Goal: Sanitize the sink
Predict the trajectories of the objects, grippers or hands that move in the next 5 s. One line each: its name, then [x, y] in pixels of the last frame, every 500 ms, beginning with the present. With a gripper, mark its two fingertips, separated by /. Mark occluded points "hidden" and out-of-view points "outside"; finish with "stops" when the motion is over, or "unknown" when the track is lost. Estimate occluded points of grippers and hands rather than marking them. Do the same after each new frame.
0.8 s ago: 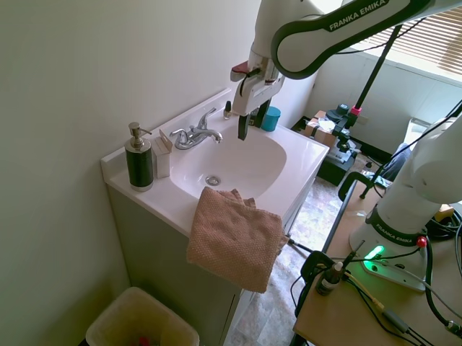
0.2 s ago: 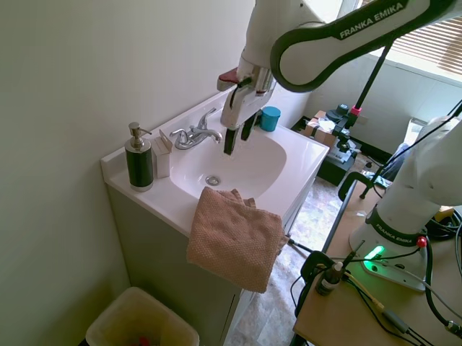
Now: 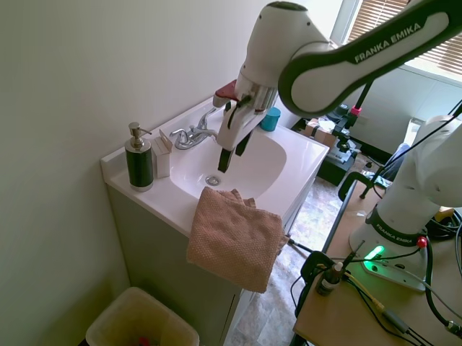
pinkish-brown towel: [235, 238] [235, 238] [235, 237] [235, 236] [240, 232] [240, 221] [236, 207] [235, 195] [250, 189] [261, 174] [252, 170]
gripper: [239, 152]/[224, 167] [241, 194]/[226, 216] [238, 214]/[223, 237] [238, 213]/[223, 236] [243, 213]/[232, 227] [237, 212]/[232, 218] [222, 204]/[222, 204] [228, 201]/[227, 201] [247, 189]/[246, 190] [255, 171]/[255, 171] [246, 162]/[245, 163]

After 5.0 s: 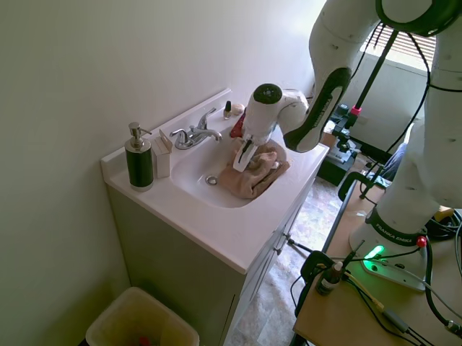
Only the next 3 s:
pinkish-brown towel: [252, 170] [239, 177] [230, 182] [225, 184] [228, 190] stops
gripper: [246, 162]/[245, 163] [232, 169]/[232, 170] [215, 179]/[214, 180] [211, 185]/[211, 185] [212, 199]/[211, 199] [209, 199]/[209, 199] [203, 197]/[203, 197]

